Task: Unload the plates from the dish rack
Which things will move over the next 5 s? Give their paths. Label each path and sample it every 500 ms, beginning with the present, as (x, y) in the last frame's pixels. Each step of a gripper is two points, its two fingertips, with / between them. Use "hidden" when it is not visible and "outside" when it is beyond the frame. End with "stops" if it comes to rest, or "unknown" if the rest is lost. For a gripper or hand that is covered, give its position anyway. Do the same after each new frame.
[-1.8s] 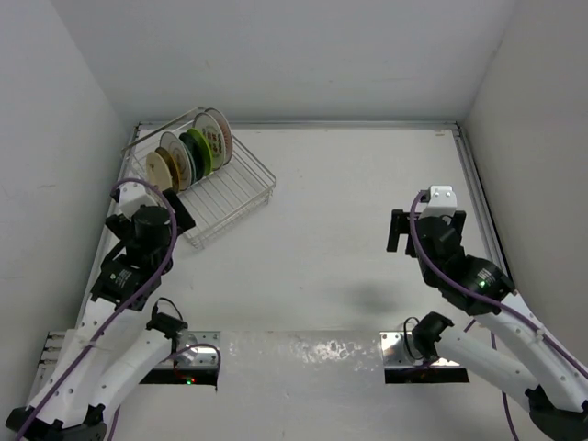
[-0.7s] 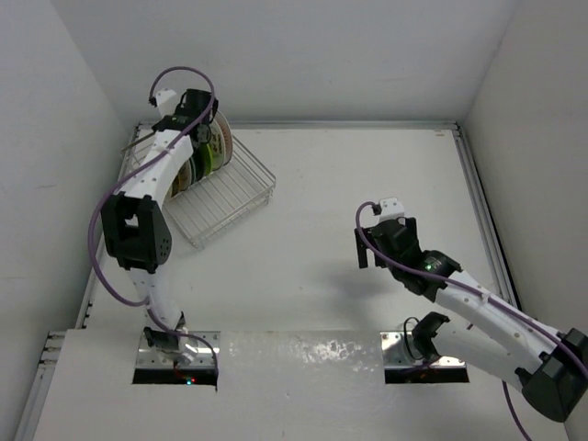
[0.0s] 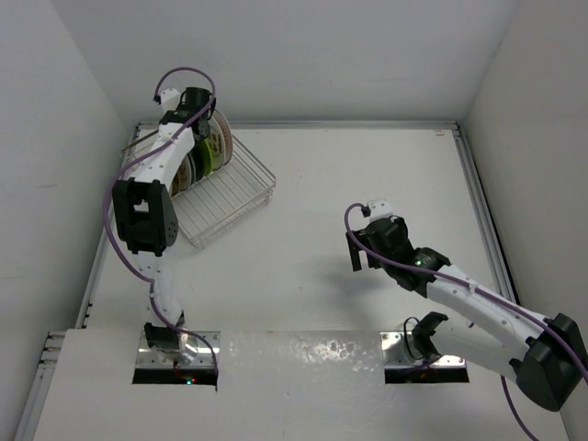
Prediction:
white plate with dark ring pattern: (176, 161) hidden hidden (274, 145) (322, 188) (338, 189) (358, 188) (388, 183) (399, 177) stops
robot's left gripper: (179, 149)/(183, 147) (179, 142)/(180, 141) (173, 76)/(174, 76) (300, 169)/(301, 170) (348, 211)/(348, 213) (353, 200)/(357, 218) (306, 184)/(335, 210) (221, 148)/(258, 140) (192, 125)/(223, 110) (207, 126)/(224, 118) (215, 131)/(218, 130)
robot's right gripper: (355, 253)/(387, 244) (355, 253)/(388, 244) (364, 238)/(400, 234) (400, 157)/(425, 174) (357, 177)/(371, 195) (363, 190)/(363, 191) (392, 186)/(392, 187) (416, 182)/(421, 190) (417, 179)/(435, 204) (371, 215)/(398, 229) (371, 214)/(399, 227)

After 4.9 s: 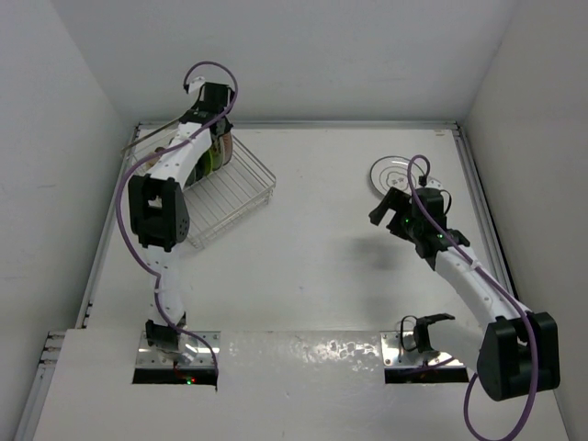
white plate with red characters: (209, 141) (203, 115) (211, 96) (333, 135) (359, 168) (369, 169) (397, 179) stops
robot's left gripper: (215, 132)/(218, 130) (216, 127)/(217, 126) (223, 79)/(224, 79) (333, 154)/(334, 155) (356, 186)/(356, 188) (330, 164)/(350, 197) (274, 163)/(312, 175) (252, 162)/(289, 163) (236, 147)/(270, 138) (226, 119)/(251, 109) (225, 131)/(232, 128)
robot's right gripper: (371, 214)/(399, 227) (374, 208)/(402, 221) (381, 180)/(410, 194) (372, 133)/(393, 150) (369, 165)/(376, 173) (393, 166)/(393, 167) (415, 185)/(416, 187) (411, 171)/(428, 194) (404, 182)/(425, 203) (376, 186)/(405, 198) (368, 203)/(397, 213)

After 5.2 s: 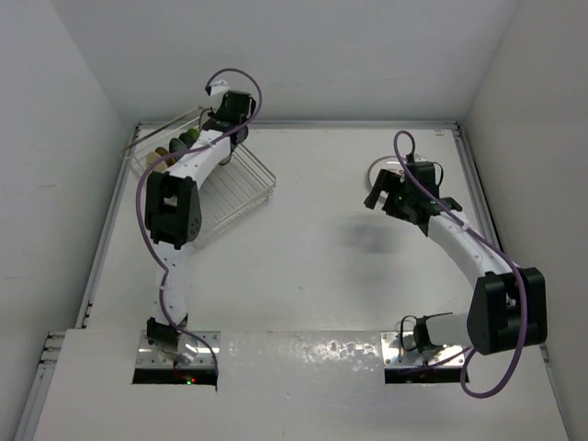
white plate with orange sunburst: (217, 137) hidden (343, 152) (371, 196) (394, 181) (399, 183) (398, 179) stops
robot's left gripper: (227, 130)/(228, 129) (241, 95)/(243, 94) (342, 169)/(342, 171) (373, 205)/(374, 211) (328, 178)/(354, 206) (277, 185)/(315, 197) (258, 190)/(295, 192) (216, 178)/(250, 165) (162, 161)/(185, 142) (148, 154)/(158, 146) (159, 165)/(164, 161)
robot's right gripper: (367, 201)/(396, 211) (375, 187)/(406, 198) (399, 147)/(421, 167) (385, 189)/(389, 194) (406, 183)/(407, 184) (412, 177)/(420, 192) (408, 164)/(427, 185) (415, 171)/(443, 185) (352, 229)/(381, 234) (344, 234)/(370, 240) (342, 233)/(368, 239)

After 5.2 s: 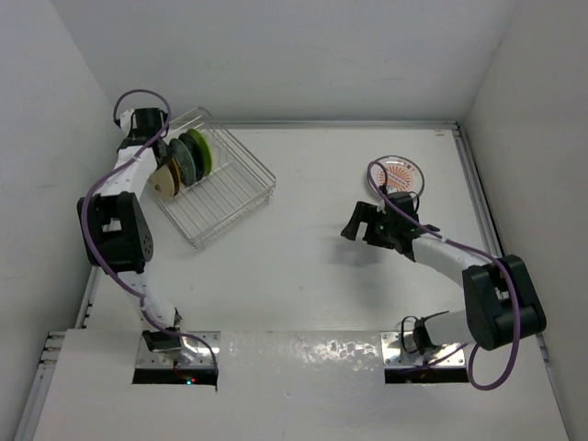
small cream plate: (160, 175) (142, 155) hidden hidden (312, 223) stops
mustard yellow patterned plate: (167, 171) (165, 174) (165, 174) (165, 174) (165, 174) (165, 174) (165, 174) (165, 174) (161, 165) (150, 143) hidden
robot's left gripper: (161, 162)/(162, 161) (143, 132)/(144, 131) (283, 114)/(284, 114) (328, 204)/(329, 205) (316, 220)/(340, 231) (183, 148)/(208, 135) (166, 155)/(179, 147) (168, 162)/(171, 159) (170, 162)/(171, 161) (158, 104)/(160, 103) (326, 171)/(327, 172)
robot's right gripper: (342, 233)/(368, 239) (343, 230)/(369, 236) (393, 188)/(422, 202) (428, 196)/(462, 214) (421, 204)/(454, 221) (396, 210)/(426, 223) (387, 213)/(415, 224) (385, 214)/(413, 225) (385, 214)/(413, 225) (391, 213)/(420, 225) (427, 197)/(459, 216)

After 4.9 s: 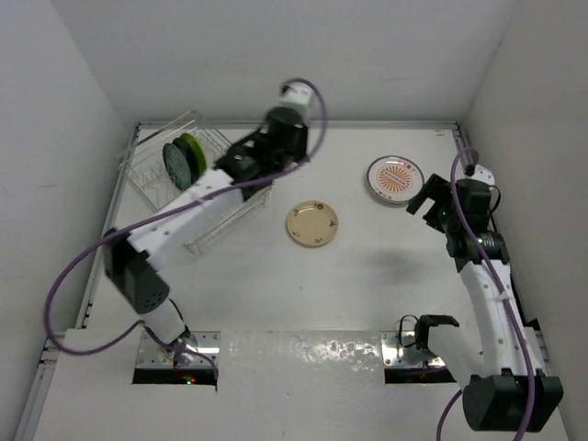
teal patterned plate: (176, 167) (176, 167) (176, 167) (176, 167) (176, 167) (176, 166) (176, 161) hidden hidden (314, 222) (313, 222)
robot's left gripper: (302, 139)/(304, 139) (326, 206)/(327, 207) (321, 206)/(344, 217) (215, 145)/(242, 135) (178, 166)/(189, 157) (185, 165)/(188, 163) (179, 154)/(181, 153) (220, 109)/(222, 109) (337, 215)/(338, 215) (332, 228)/(340, 232) (293, 203)/(324, 210)
robot's right gripper: (413, 200)/(444, 217) (443, 200)/(477, 221) (436, 204)/(470, 224) (409, 207)/(441, 221) (392, 213)/(421, 224) (389, 212)/(417, 222) (388, 212)/(417, 221) (393, 205)/(421, 219) (443, 189)/(475, 210) (437, 200)/(470, 220) (428, 198)/(461, 216)

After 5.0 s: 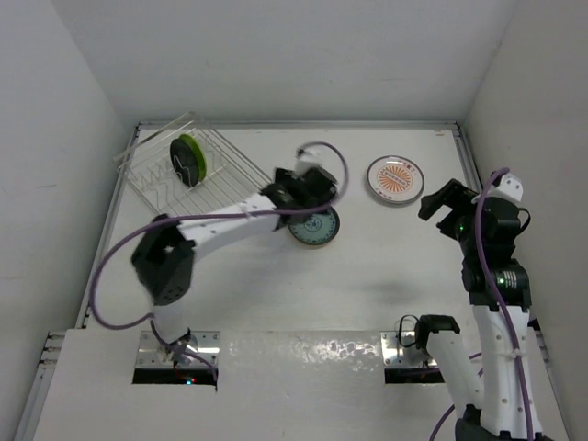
black plate: (185, 162) hidden (185, 162) (185, 162) hidden hidden (304, 206) (307, 214) stops
robot's left gripper: (282, 195)/(315, 199) (172, 154)/(192, 138) (186, 159)/(196, 152) (187, 153)/(189, 152) (210, 101)/(212, 101) (325, 199)/(327, 200) (318, 212)/(332, 221) (307, 192)/(333, 202) (183, 145)/(210, 126) (190, 154)/(202, 147) (192, 139)/(194, 138)
robot's right gripper: (425, 198)/(458, 215) (392, 212)/(421, 223) (385, 215)/(413, 225) (386, 214)/(414, 223) (394, 212)/(423, 224) (439, 201)/(472, 221) (436, 206)/(469, 227) (429, 206)/(462, 226) (396, 210)/(425, 223) (388, 214)/(416, 225) (389, 212)/(416, 222)

